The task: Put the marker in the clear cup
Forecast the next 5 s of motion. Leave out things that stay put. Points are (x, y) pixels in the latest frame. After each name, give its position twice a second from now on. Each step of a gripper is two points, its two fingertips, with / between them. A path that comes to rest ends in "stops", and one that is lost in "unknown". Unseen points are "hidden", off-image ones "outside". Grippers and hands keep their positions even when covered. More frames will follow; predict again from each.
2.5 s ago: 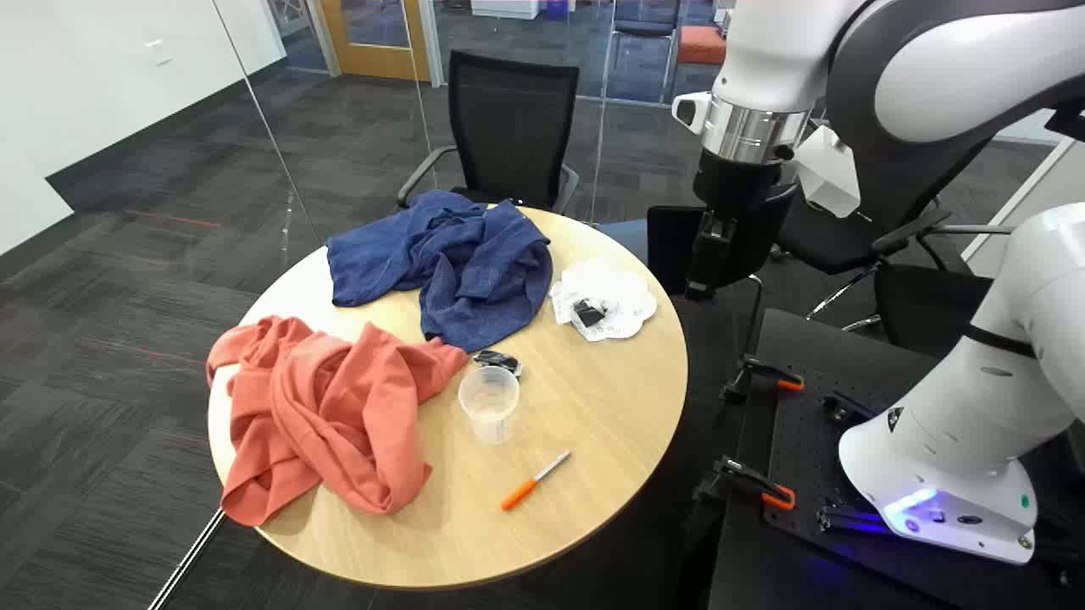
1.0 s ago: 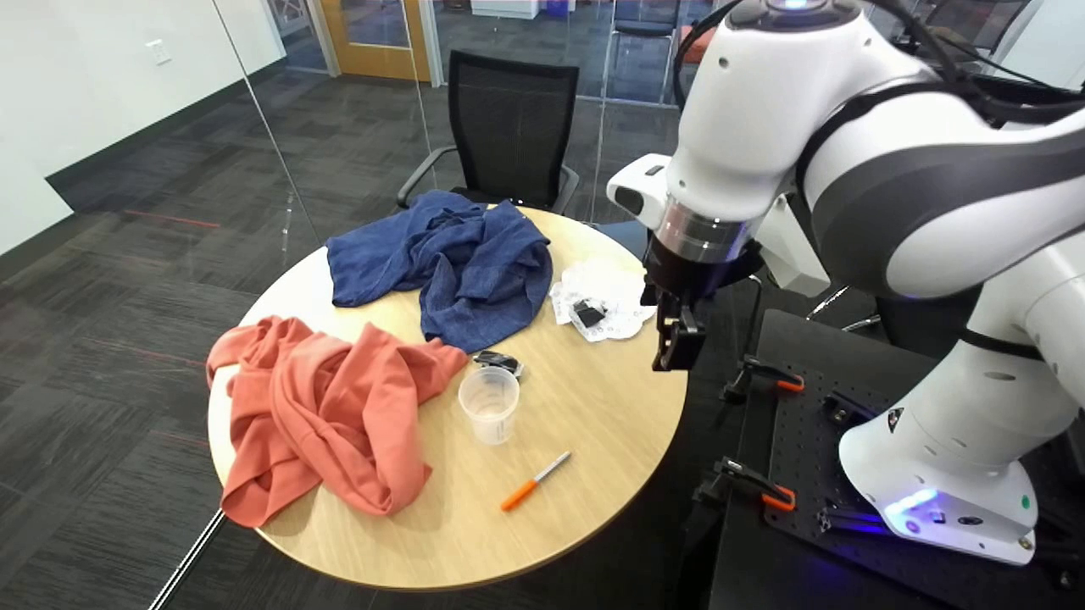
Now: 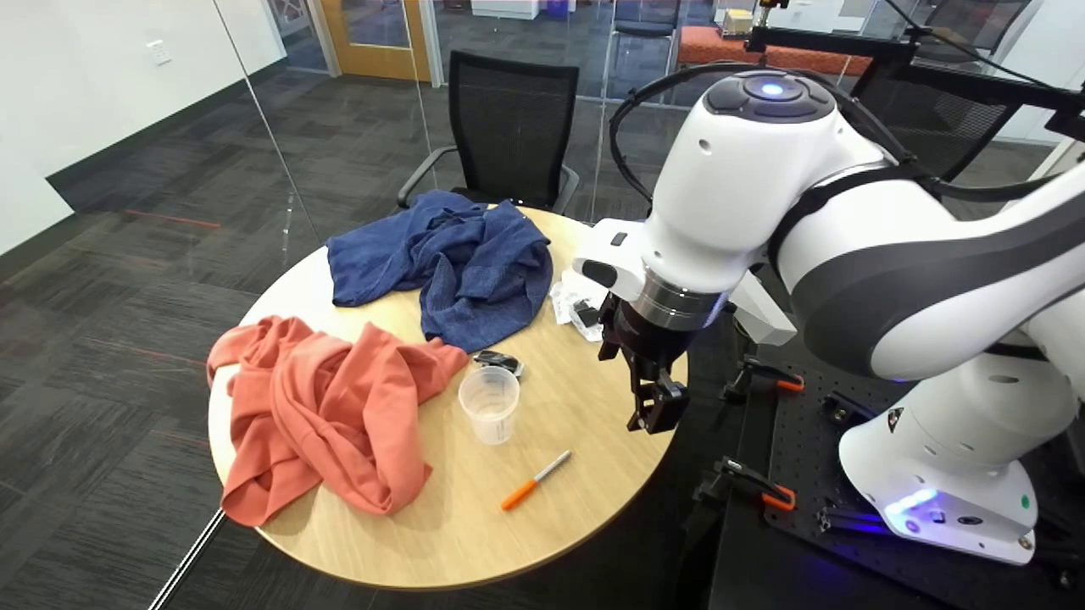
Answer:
gripper: (604, 359)/(632, 422) (579, 366)/(610, 429) (559, 405)/(597, 466) (535, 445)/(575, 503) (513, 463)/(556, 514) (512, 457)/(553, 501) (519, 460)/(560, 502) (518, 456)/(558, 498) (511, 459)/(550, 501) (507, 467)/(545, 508) (510, 478)/(537, 507)

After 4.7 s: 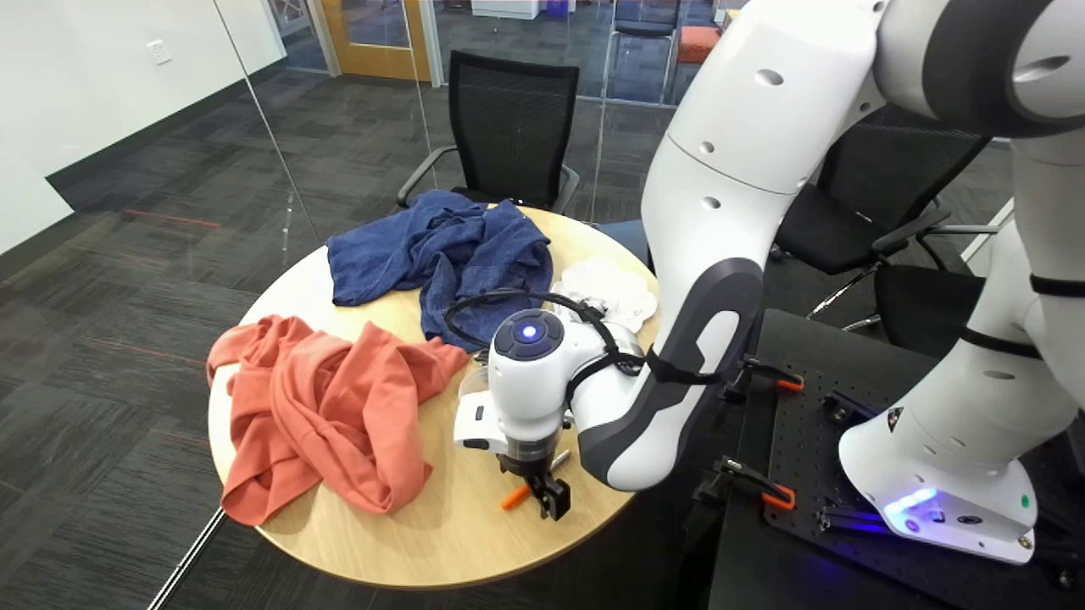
orange and grey marker: (536, 481) (536, 480) (528, 477) (505, 473) (496, 462) (471, 436) (446, 407) (437, 378) (454, 334) (482, 341) (493, 344)
gripper: (507, 469)/(544, 509) (511, 481)/(531, 503) (511, 485)/(518, 493) (482, 480)/(488, 490) (468, 472)/(475, 485) (444, 424)/(450, 437) (423, 404)/(428, 418) (412, 369)/(416, 382) (433, 329)/(437, 340) (468, 335)/(472, 346) (480, 337)/(484, 346)

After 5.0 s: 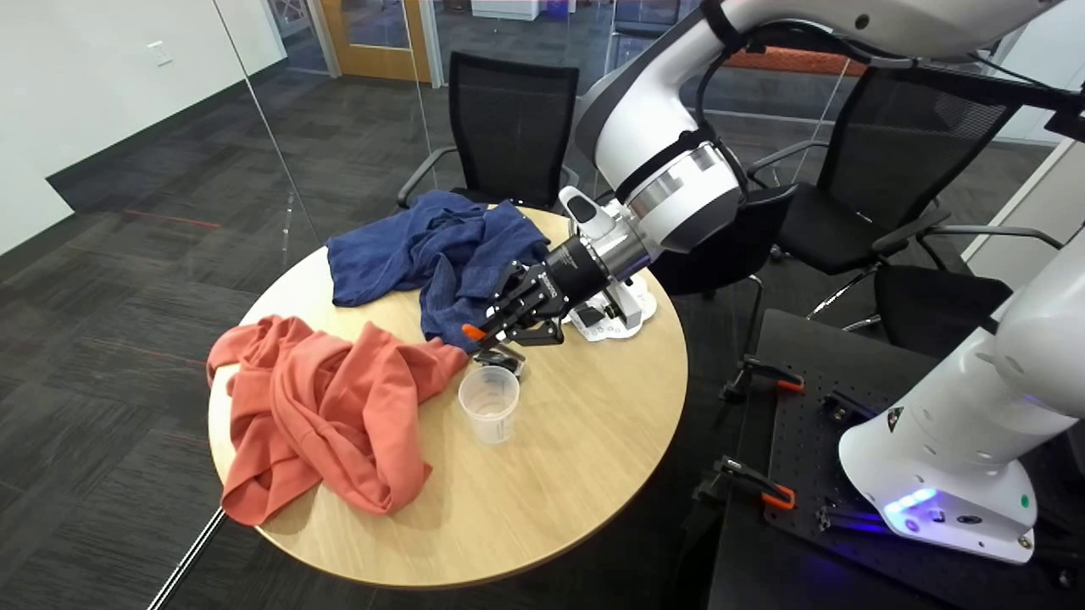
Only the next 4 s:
orange and grey marker: (493, 344) (492, 348) (486, 361) (481, 363) (472, 363) (469, 366) (478, 380) (489, 398) (492, 405)
gripper: (480, 337)/(484, 346) (480, 340)/(484, 350) (471, 358)/(475, 368) (468, 353)/(472, 363) (461, 350)/(465, 359) (453, 357)/(457, 366) (465, 372)/(469, 381) (476, 381)/(484, 397) (457, 351)/(477, 391)

